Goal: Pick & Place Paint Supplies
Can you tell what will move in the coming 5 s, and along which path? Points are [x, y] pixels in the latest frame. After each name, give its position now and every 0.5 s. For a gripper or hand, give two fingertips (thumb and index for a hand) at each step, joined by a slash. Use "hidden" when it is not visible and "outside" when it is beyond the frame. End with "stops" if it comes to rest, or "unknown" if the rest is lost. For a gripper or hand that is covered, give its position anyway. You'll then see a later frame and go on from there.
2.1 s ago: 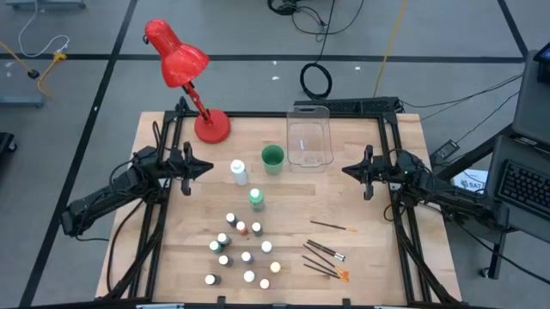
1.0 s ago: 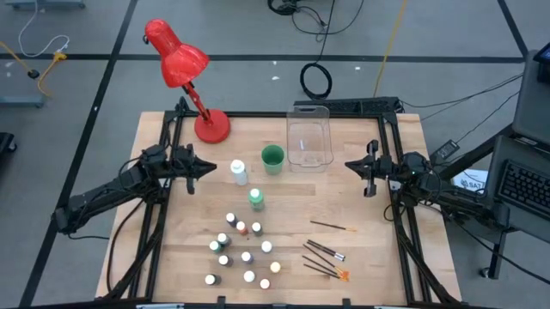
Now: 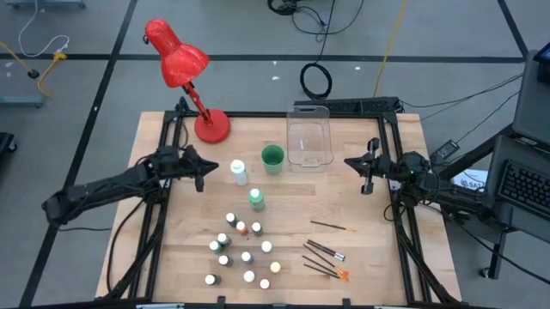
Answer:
thin black paintbrush with orange bristles: [333, 226] [333, 226] [333, 226] [333, 226] [333, 226] [333, 226] [333, 226] [329, 221] [316, 204] [312, 203] [307, 210]
robot's right gripper: [344, 162]/[344, 162] [339, 163]/[340, 163] [357, 196]/[357, 196] [352, 237]/[353, 231] [355, 233]/[356, 224] [357, 230]/[358, 222] [360, 228]/[361, 226] [355, 215]/[355, 215] [318, 208]/[318, 208] [305, 201]/[305, 201] [300, 209]/[300, 209]

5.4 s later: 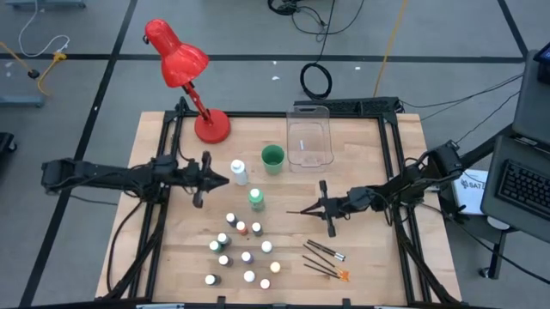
thin black paintbrush with orange bristles: [305, 212] [304, 212] [304, 212] [304, 212] [303, 212] [302, 212] [289, 200] [267, 169] [265, 152] stops
robot's left gripper: [229, 181]/[229, 183] [257, 195]/[257, 197] [291, 206]/[288, 216] [291, 212]/[282, 230] [293, 210]/[287, 223] [292, 212]/[291, 216] [288, 205]/[288, 206] [265, 166]/[265, 166] [263, 141]/[263, 141] [267, 140]/[267, 140] [270, 144]/[270, 144]

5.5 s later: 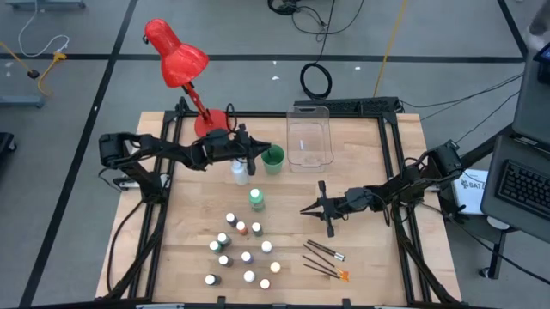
robot's left gripper: [271, 146]/[271, 147] [271, 148]/[272, 155] [262, 146]/[261, 161] [212, 152]/[214, 161] [221, 169]/[221, 169] [222, 168]/[222, 169] stops
robot's right gripper: [299, 212]/[299, 211] [299, 212]/[299, 211] [299, 212]/[299, 211] [299, 212]/[299, 212] [299, 212]/[299, 211] [299, 212]/[299, 211] [299, 212]/[299, 212] [299, 212]/[299, 212] [299, 212]/[299, 212] [293, 216]/[293, 216] [316, 254]/[316, 254]

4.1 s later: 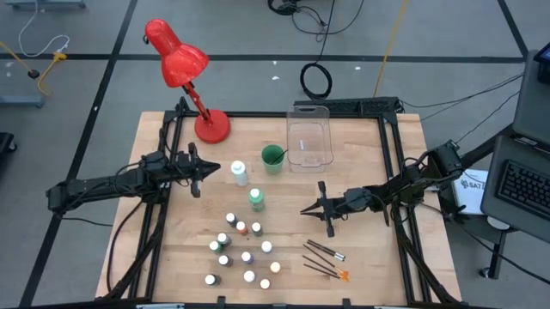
black paintbrush with silver ferrule: [327, 249] [327, 249] [327, 249] [327, 249] [327, 249] [327, 249] [327, 248] [328, 246] [331, 234] [334, 215] [338, 201]
robot's right gripper: [299, 212]/[299, 212] [295, 216]/[295, 216] [320, 258]/[320, 258] [343, 277]/[345, 272] [350, 255]/[353, 249] [344, 261]/[346, 254] [342, 257]/[344, 251] [344, 251]/[344, 251] [335, 239]/[335, 239] [333, 237]/[333, 237] [348, 207]/[351, 201]

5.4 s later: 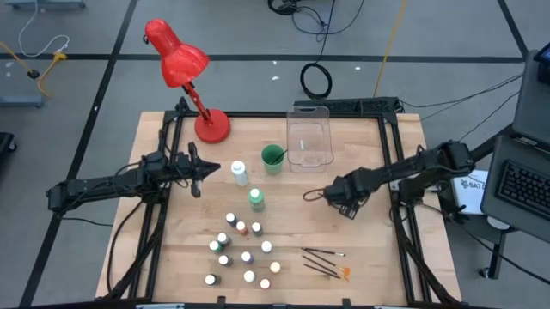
black paintbrush with silver ferrule: [341, 200] [338, 206] [337, 207] [337, 206] [337, 199] [327, 198] [317, 202] [306, 205] [295, 207] [294, 209] [293, 210]
passer-by's hand: outside outside outside outside outside outside outside [352, 26]/[342, 35] outside [489, 12]/[480, 17] outside
robot's left gripper: [221, 166]/[221, 167] [221, 168]/[222, 169] [221, 168]/[222, 169] [221, 168]/[222, 169] [221, 168]/[222, 169] [221, 168]/[222, 169] [221, 173]/[221, 174] [222, 193]/[221, 194] [254, 208]/[252, 212] [286, 204]/[281, 224] [289, 220]/[287, 225]
robot's right gripper: [353, 198]/[359, 187] [354, 199]/[357, 190] [353, 196]/[353, 188] [350, 198]/[347, 191] [355, 200]/[355, 199] [336, 198]/[336, 198] [310, 204]/[310, 204] [299, 205]/[299, 205] [288, 205]/[288, 205] stops

